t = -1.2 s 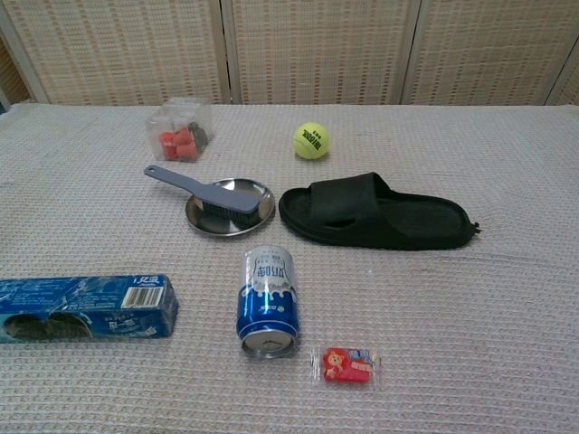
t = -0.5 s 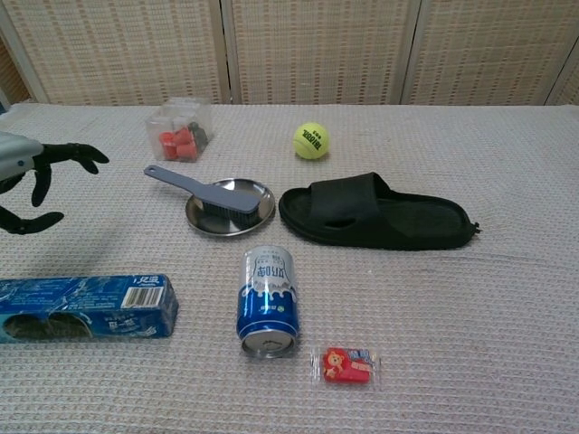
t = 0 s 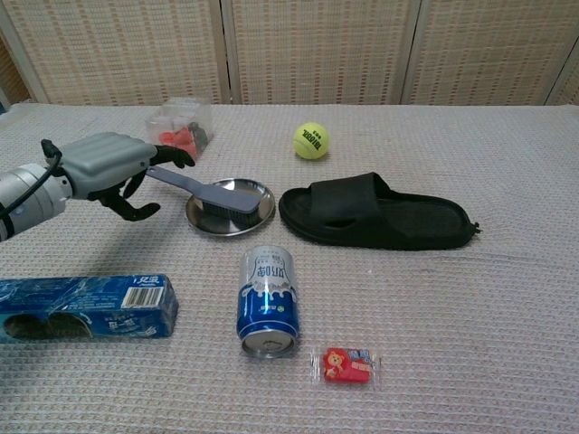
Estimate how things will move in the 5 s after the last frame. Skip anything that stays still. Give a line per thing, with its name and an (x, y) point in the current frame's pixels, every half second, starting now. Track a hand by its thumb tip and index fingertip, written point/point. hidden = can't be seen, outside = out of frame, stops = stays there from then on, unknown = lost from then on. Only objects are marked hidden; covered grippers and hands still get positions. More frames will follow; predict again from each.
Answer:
grey-purple shoe brush: (211, 195) (211, 195) (206, 197) (195, 196) (196, 184) (227, 182) (267, 186) (284, 190) (282, 191) (296, 192) (258, 189)
left robot hand: (157, 207)/(183, 165) (198, 217)/(224, 177) (201, 220)/(224, 186) (188, 217)/(207, 188) (193, 201)/(206, 173) (226, 200)/(234, 170) (264, 205)/(272, 174) (278, 212)/(290, 178) (276, 213)/(290, 179) (291, 213)/(308, 181) (258, 212)/(273, 177)
right robot hand: outside outside outside outside (561, 224)/(499, 173) (510, 246)/(453, 201) (471, 263)/(416, 223) (471, 265)/(415, 224) (476, 266)/(417, 224) (480, 264)/(421, 223) (488, 252)/(429, 212)

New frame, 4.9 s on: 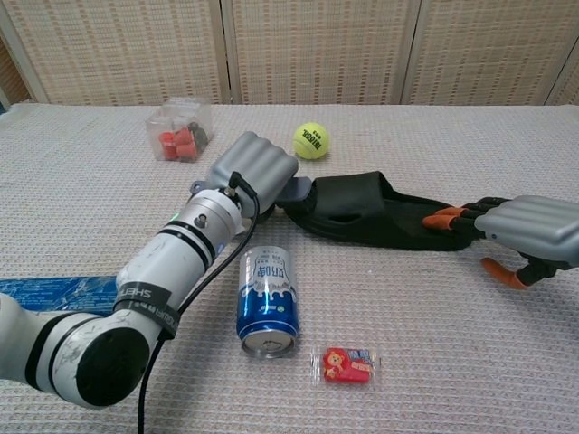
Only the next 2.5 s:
grey-purple shoe brush: (262, 191) (242, 183) (198, 192) (195, 200) stops
left robot hand: (262, 213)/(276, 178) (241, 207)/(259, 174) (199, 219)/(228, 176) (200, 227)/(243, 172) (201, 232)/(256, 166) (140, 227)/(178, 161)
right robot hand: (483, 261)/(424, 222) (508, 216)/(447, 173) (549, 171)/(487, 109) (573, 151)/(509, 84) (577, 136)/(534, 64) outside

